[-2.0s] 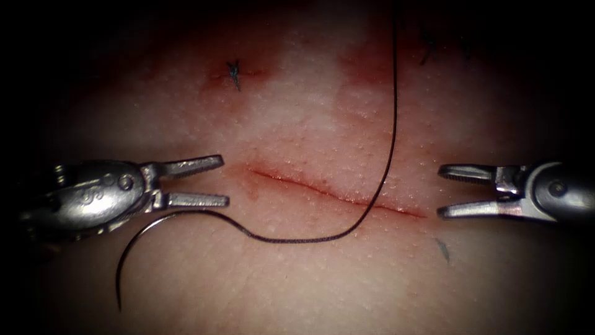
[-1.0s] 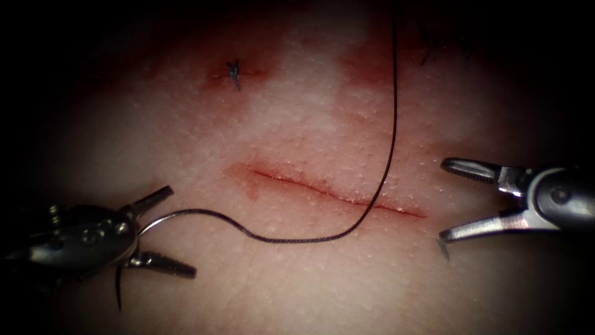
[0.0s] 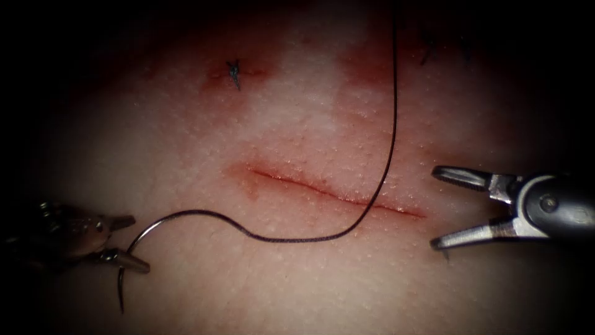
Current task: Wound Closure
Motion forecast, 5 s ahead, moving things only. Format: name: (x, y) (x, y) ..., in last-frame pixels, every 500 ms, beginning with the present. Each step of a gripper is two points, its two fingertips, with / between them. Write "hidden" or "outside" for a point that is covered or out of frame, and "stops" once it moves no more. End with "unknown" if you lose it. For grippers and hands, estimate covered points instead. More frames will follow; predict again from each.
curved suture needle: (161, 239) (155, 228) (167, 203) (208, 158) (286, 132) (315, 143) (317, 148) (316, 149) (314, 151) (316, 153) (325, 147)
black suture thread: (372, 177) (392, 199) (409, 191) (374, 81) (357, 21) (370, 21) (365, 22) (355, 19) (344, 17) (345, 19) (361, 26)
left gripper: (134, 220)/(149, 269) (143, 216)/(150, 240) (164, 198)/(167, 207) (217, 162)/(219, 168) (302, 141)/(304, 146) (333, 150)/(335, 155) (338, 155)/(340, 160) (339, 157)/(341, 162) (341, 160)/(343, 164) (343, 161)/(345, 166) (311, 150)/(321, 169)
right gripper: (432, 172)/(430, 245) (431, 174)/(428, 248) (456, 144)/(447, 227) (497, 136)/(487, 219) (435, 110)/(417, 168) (382, 88)/(364, 123) (363, 81)/(342, 115) (349, 78)/(324, 115) (335, 75)/(306, 115) (317, 76)/(288, 113) (317, 74)/(294, 104)

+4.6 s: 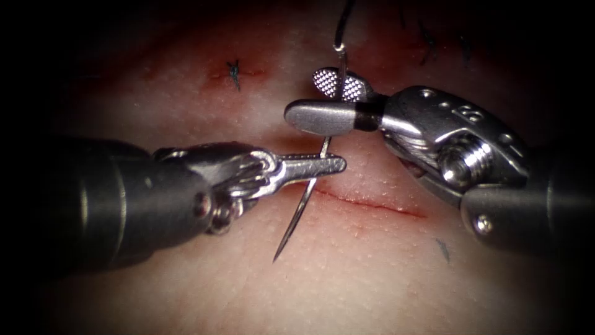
curved suture needle: (317, 154) (327, 146) (338, 138) (341, 129) (319, 115) (297, 101) (283, 94) (283, 96) (279, 105) (271, 135) (273, 144)
black suture thread: (346, 20) (364, 28) (383, 35) (393, 45) (372, 60) (350, 75) (336, 86) (335, 90) (333, 100) (338, 117) (350, 121)
left gripper: (344, 161)/(346, 167) (302, 148)/(314, 170) (261, 134)/(283, 174) (231, 130)/(259, 180) (248, 162)/(266, 196) (264, 193)/(273, 212) (274, 212)/(277, 222) (273, 213)/(275, 222) (272, 214)/(274, 224) stops
right gripper: (313, 76)/(284, 113) (318, 73)/(296, 102) (323, 70)/(308, 92) (322, 65)/(314, 82) (302, 53)/(294, 71) (281, 41)/(275, 60) (269, 35)/(263, 54) (269, 38)/(264, 56) (267, 43)/(262, 60) (255, 73)/(251, 89) (261, 84)/(256, 100)

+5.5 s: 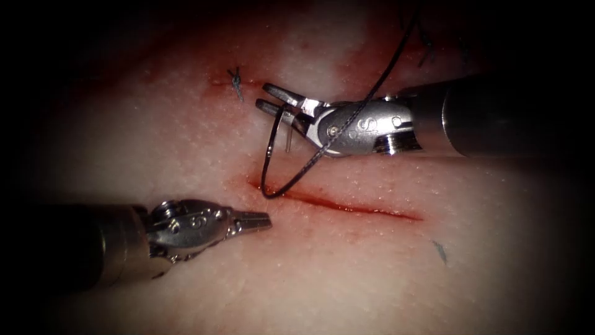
curved suture needle: (276, 141) (289, 111) (288, 108) (286, 106) (285, 106) (285, 107) (284, 114) (276, 139) (270, 165) (274, 161) (277, 156)
black suture thread: (355, 114) (350, 69) (321, 52) (293, 36) (278, 29) (271, 29) (266, 31) (261, 36) (259, 45) stops
left gripper: (269, 216)/(271, 225) (271, 213)/(274, 222) (266, 213)/(269, 222) (261, 212)/(263, 222) (258, 213)/(261, 222) (257, 214)/(259, 224) (255, 215)/(257, 226) (247, 217)/(249, 227) (238, 219)/(240, 228) stops
right gripper: (263, 87)/(257, 103) (277, 67)/(269, 80) (273, 69)/(265, 82) (269, 72)/(261, 84) (267, 78)/(260, 90) (266, 88)/(261, 98) (265, 98)/(260, 107) (259, 113)/(253, 121) (257, 128)/(251, 140) (264, 112)/(254, 137) (271, 97)/(258, 135)

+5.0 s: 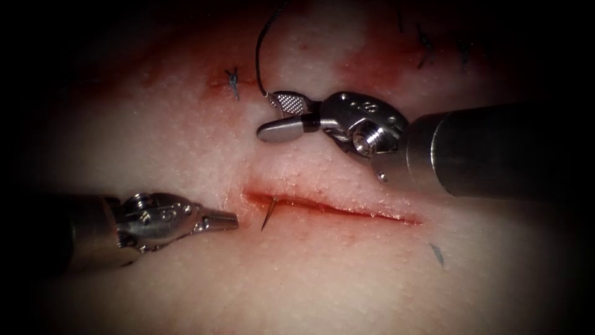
curved suture needle: (277, 156) (280, 145) (276, 151) (271, 179) (274, 178) (278, 162) (277, 163) (265, 184) (248, 196) (230, 146) (217, 47)
black suture thread: (262, 45) (281, 35) (283, 39) (289, 47) (296, 46) (298, 43) (298, 45) (315, 66) (322, 83) (311, 87) (297, 89)
left gripper: (236, 217)/(239, 226) (237, 218)/(239, 227) (236, 220)/(239, 229) (233, 218)/(235, 228) (242, 203)/(242, 228) (264, 189)/(262, 228) (276, 189)/(274, 212) (275, 205)/(271, 219) (264, 209)/(257, 224) (258, 154)/(253, 171) (268, 50)/(271, 70)
right gripper: (271, 97)/(258, 135) (267, 85)/(261, 95) (265, 95)/(259, 104) (264, 127)/(258, 138) (291, 120)/(284, 135) (329, 110)/(324, 122) (331, 117)/(326, 126) (332, 129)/(327, 137) (329, 141)/(324, 150) (329, 145)/(324, 154) (334, 140)/(329, 150)

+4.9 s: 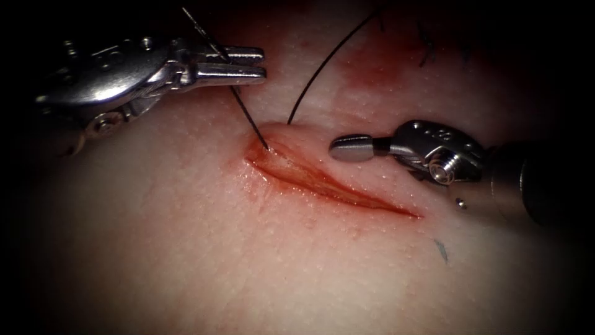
curved suture needle: (212, 52) (236, 28) (270, 17) (281, 83) (292, 149) (294, 150) (295, 150) (300, 148) (320, 137) (339, 126) (360, 114)
black suture thread: (297, 89) (297, 87) (296, 86) (287, 95) (278, 104) (280, 103) (283, 102) (287, 99) (301, 89) (314, 79) (325, 74)
left gripper: (263, 55)/(266, 74) (290, 31)/(293, 51) (328, 19)/(329, 40) (333, 114)/(331, 133) (338, 209)/(333, 226) (339, 213)/(334, 229) (340, 217)/(334, 231) (334, 215)/(328, 228) (298, 191)/(295, 203) (261, 167)/(262, 177) (271, 174)/(271, 183)
right gripper: (334, 140)/(329, 150) (336, 140)/(331, 150) (343, 136)/(338, 145) (333, 132)/(328, 149) (323, 128)/(318, 153) (308, 132)/(301, 156) (293, 136)/(285, 159) (285, 135)/(275, 156) (303, 112)/(296, 127) (321, 89)/(316, 98) (340, 80)/(336, 87)

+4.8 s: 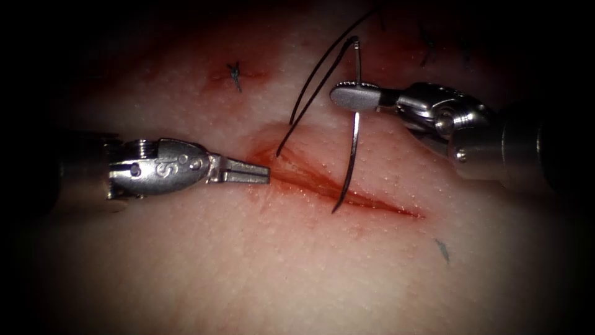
curved suture needle: (352, 126) (372, 97) (379, 86) (375, 94) (345, 119) (306, 139) (300, 129) (296, 125) (287, 128) (281, 135) (279, 144)
black suture thread: (324, 77) (327, 70) (327, 68) (324, 75) (309, 82) (285, 92) (280, 94) (275, 96) (271, 103) (270, 109) (271, 115)
left gripper: (270, 171)/(270, 181) (274, 178)/(273, 186) (280, 171)/(279, 180) (282, 168)/(279, 178) (274, 173)/(271, 182) (267, 180)/(263, 186) (266, 185)/(257, 193) (265, 186)/(254, 199) (261, 187)/(251, 202) (247, 183)/(239, 203) (227, 175)/(221, 203)
right gripper: (335, 87)/(330, 96) (347, 68)/(344, 73) (355, 44)/(353, 50) (350, 55)/(348, 61) (322, 71)/(319, 81) (292, 77)/(285, 89) (291, 66)/(284, 80) (293, 64)/(283, 78) (283, 71)/(272, 86) (275, 81)/(265, 96) (271, 93)/(261, 108)

